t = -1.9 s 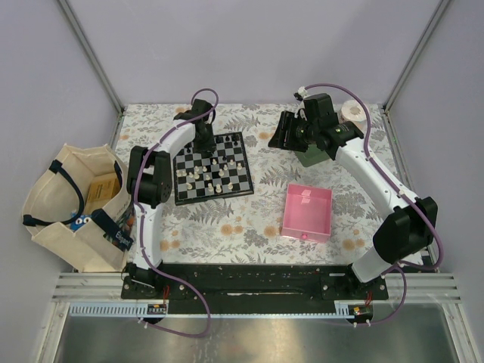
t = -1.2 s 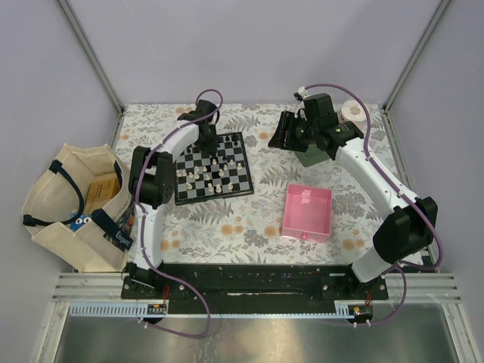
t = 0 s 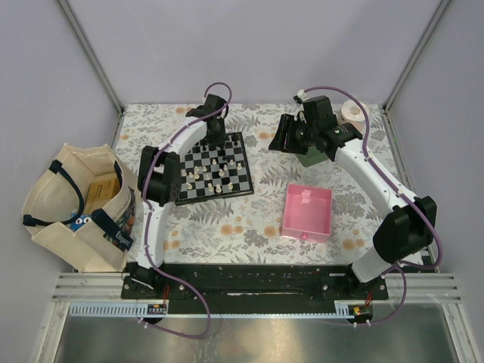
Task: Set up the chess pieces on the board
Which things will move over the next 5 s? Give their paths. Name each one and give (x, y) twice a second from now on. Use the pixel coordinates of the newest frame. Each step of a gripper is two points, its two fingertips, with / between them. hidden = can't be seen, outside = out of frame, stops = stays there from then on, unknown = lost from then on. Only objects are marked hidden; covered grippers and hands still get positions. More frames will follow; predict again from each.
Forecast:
black chess pawn: (225, 158) (225, 158) (225, 158) (225, 158) (225, 158) (225, 158) (225, 158) (225, 158) (225, 158) (225, 155) (226, 148)
robot's left gripper: (220, 145)/(222, 145) (219, 144)/(221, 144) (219, 145)/(221, 145) (217, 145)/(221, 145) (215, 146)/(222, 145) (215, 145)/(223, 143) (218, 151)/(226, 150) (220, 152)/(227, 151) (220, 154)/(226, 154) (223, 155)/(225, 155) (226, 146)/(228, 146)

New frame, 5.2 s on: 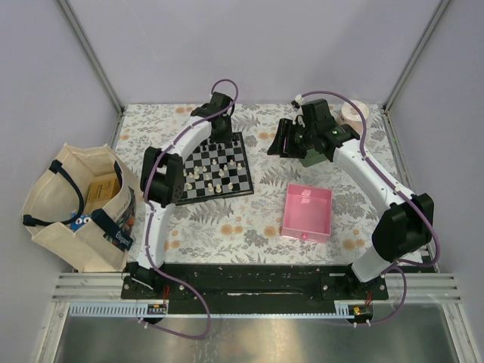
white chess knight: (230, 186) (230, 186) (230, 186) (230, 186) (230, 186) (230, 186) (230, 186) (230, 186) (231, 188) (234, 190) (238, 192)
robot's left gripper: (228, 142)/(229, 142) (226, 143)/(228, 143) (227, 143)/(228, 143) (225, 144)/(230, 143) (224, 143)/(232, 142) (204, 128)/(227, 124) (163, 162)/(183, 150) (164, 179)/(181, 164) (173, 183)/(188, 167) (178, 183)/(194, 169) (185, 191)/(202, 177)
robot's right gripper: (268, 152)/(281, 155) (269, 153)/(281, 155) (268, 155)/(280, 157) (268, 155)/(280, 157) (268, 155)/(280, 157) (258, 157)/(271, 161) (244, 152)/(258, 159) (240, 158)/(254, 166) (236, 161)/(250, 169) (241, 166)/(255, 175) (251, 167)/(267, 173)

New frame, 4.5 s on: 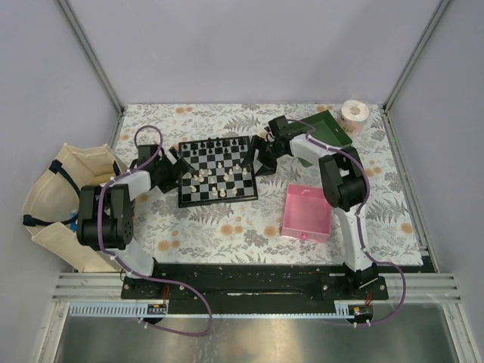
tall white chess piece: (215, 191) (218, 192) (222, 194) (225, 195) stops
white chess knight: (234, 191) (238, 192) (242, 193) stops
white chess knight: (193, 188) (196, 190) (200, 193) stops
robot's left gripper: (179, 184)/(194, 169) (185, 191)/(202, 177) (169, 171)/(189, 158) (159, 168)/(180, 155) stops
robot's right gripper: (241, 167)/(255, 175) (251, 166)/(268, 172) (240, 159)/(254, 158) (216, 181)/(229, 176) (218, 190)/(229, 185) (219, 194)/(229, 189) (220, 195)/(228, 190) (221, 196)/(227, 193) stops

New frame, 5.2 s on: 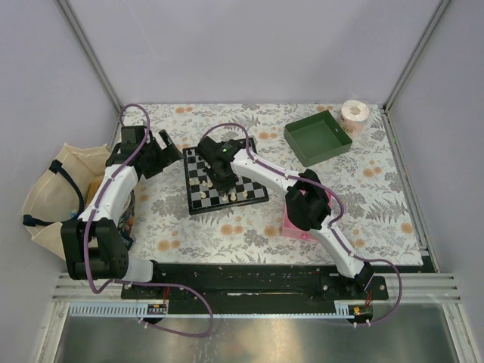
robot's right gripper: (223, 195)/(226, 193) (223, 196)/(227, 194) (223, 197)/(226, 195) (222, 198)/(227, 195) (218, 189)/(228, 183) (244, 180)/(256, 179) (241, 186)/(253, 185) (241, 192)/(252, 192) (245, 192)/(248, 192) (248, 193)/(249, 193) (250, 193)/(251, 193)

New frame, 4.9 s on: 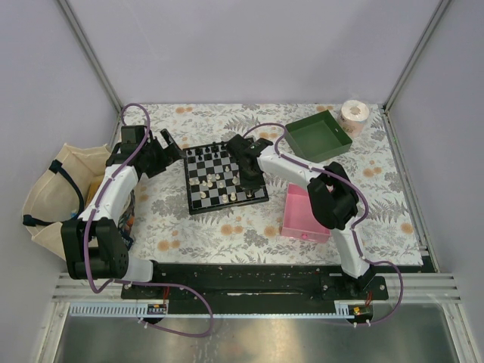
white chess bishop: (234, 180) (234, 180) (234, 180) (234, 180) (234, 180) (234, 180) (234, 180) (234, 180) (242, 182) (242, 189) (241, 193)
robot's right gripper: (250, 193)/(251, 193) (248, 194)/(254, 193) (237, 180)/(248, 178) (227, 173)/(237, 171) (228, 175)/(238, 174) (229, 179)/(238, 177) (230, 179)/(238, 178) (234, 178)/(236, 178) (243, 181)/(245, 181) (241, 187)/(242, 186) (241, 192)/(242, 191)

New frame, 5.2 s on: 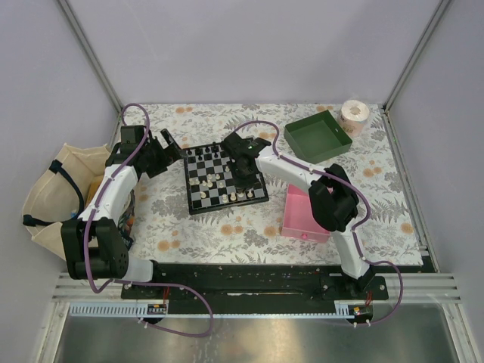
robot's left gripper: (167, 168)/(186, 155) (167, 168)/(186, 155) (166, 168)/(186, 155) (181, 183)/(201, 175) (196, 193)/(211, 186) (197, 192)/(208, 186) (198, 193)/(208, 189) (200, 193)/(206, 190) (203, 192)/(204, 191) (205, 195)/(206, 195) (205, 197)/(206, 196)
robot's right gripper: (241, 192)/(242, 191) (240, 194)/(243, 194) (237, 192)/(244, 190) (233, 176)/(241, 174) (246, 167)/(254, 166) (250, 169)/(258, 168) stops

